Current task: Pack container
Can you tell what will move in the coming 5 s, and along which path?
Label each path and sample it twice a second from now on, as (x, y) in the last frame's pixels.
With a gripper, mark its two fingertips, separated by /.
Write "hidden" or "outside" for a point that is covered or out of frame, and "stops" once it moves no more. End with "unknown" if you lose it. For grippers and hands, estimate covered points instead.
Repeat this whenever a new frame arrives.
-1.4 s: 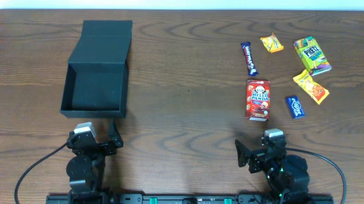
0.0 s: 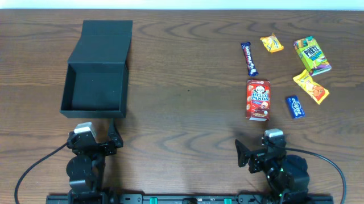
black box with open lid: (97, 70) (97, 70) (97, 70) (97, 70) (97, 70) (97, 70) (97, 69) (114, 63) (155, 58) (177, 59) (186, 61)
left gripper: (89, 124)/(113, 120) (91, 121)/(115, 118) (92, 117)/(117, 115) (94, 111)/(119, 109) (97, 93)/(121, 93) (108, 92)/(129, 92) (119, 92)/(128, 92) (138, 86)/(144, 86) (176, 87)/(182, 88) (196, 86)/(204, 88) (192, 79)/(209, 82)

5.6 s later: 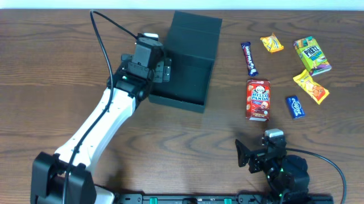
left gripper: (125, 63)/(168, 70) (148, 79)/(169, 83) (152, 80)/(165, 82) (155, 80)/(162, 81) (147, 78)/(167, 77) (122, 87)/(151, 87) (100, 120)/(130, 120) (93, 138)/(123, 138) stops
right gripper: (237, 141)/(263, 138) (237, 141)/(263, 138) (237, 141)/(263, 138) (237, 141)/(263, 138) (237, 141)/(263, 138) (237, 141)/(263, 138) (237, 141)/(263, 138) (237, 141)/(263, 138) (237, 139)/(264, 137) (241, 127)/(263, 131) (246, 118)/(266, 112)

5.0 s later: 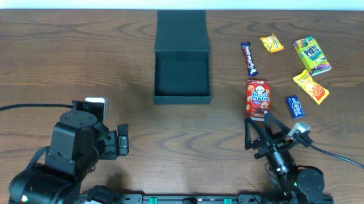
green Pretz box: (312, 56) (312, 56) (312, 56) (312, 56) (312, 56) (312, 56) (312, 56) (312, 55) (312, 55) (315, 48) (275, 22)
right gripper: (246, 118)/(266, 112) (257, 95)/(285, 94) (273, 70)/(306, 73) (293, 47)/(328, 51) (317, 41)/(348, 42) (310, 49)/(339, 48) (306, 56)/(332, 55) (306, 56)/(331, 55) (306, 59)/(326, 58) (306, 50)/(326, 52) (268, 27)/(289, 24)

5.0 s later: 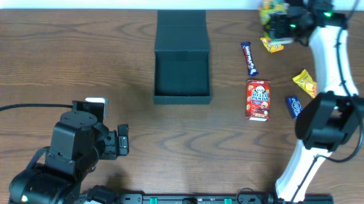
green Pretz box: (275, 22) (211, 42) (170, 66) (171, 78) stops
right gripper: (268, 27)/(289, 24) (201, 46)/(223, 43) (158, 66)/(182, 65) (158, 73)/(182, 74) (154, 75)/(185, 76) (188, 65)/(221, 66) (222, 55)/(257, 55) (258, 50)/(297, 51) (255, 75)/(292, 77) (249, 86)/(281, 87) (247, 94)/(275, 95)

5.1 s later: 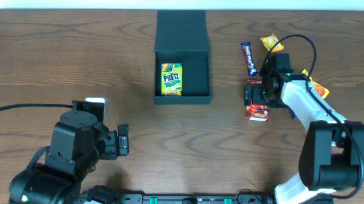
red Hello Panda box: (258, 100) (259, 97) (260, 94) (233, 69) (193, 59) (191, 73) (191, 79) stops
right gripper: (247, 95)/(274, 96) (248, 94)/(273, 94) (250, 92)/(272, 92) (224, 71)/(245, 69) (184, 63)/(205, 61) (179, 72)/(202, 70) (178, 71)/(202, 70) (180, 73)/(197, 72) (179, 76)/(193, 75) (188, 67)/(203, 65) (232, 49)/(249, 49)

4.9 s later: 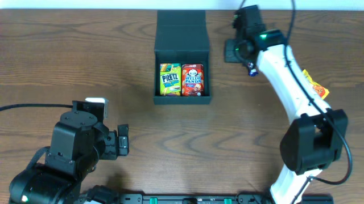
purple Dairy Milk bar: (249, 59) (249, 59) (249, 59) (248, 59) (245, 60) (224, 58) (203, 64) (198, 74) (201, 79) stops
right gripper: (226, 50)/(243, 50) (242, 46)/(259, 46) (238, 51)/(258, 51) (238, 56)/(254, 56) (241, 56)/(249, 56) (220, 54)/(228, 53) (199, 60)/(207, 59) (193, 70)/(201, 69) (195, 74)/(203, 73) (193, 73)/(204, 72) (201, 44)/(218, 45)

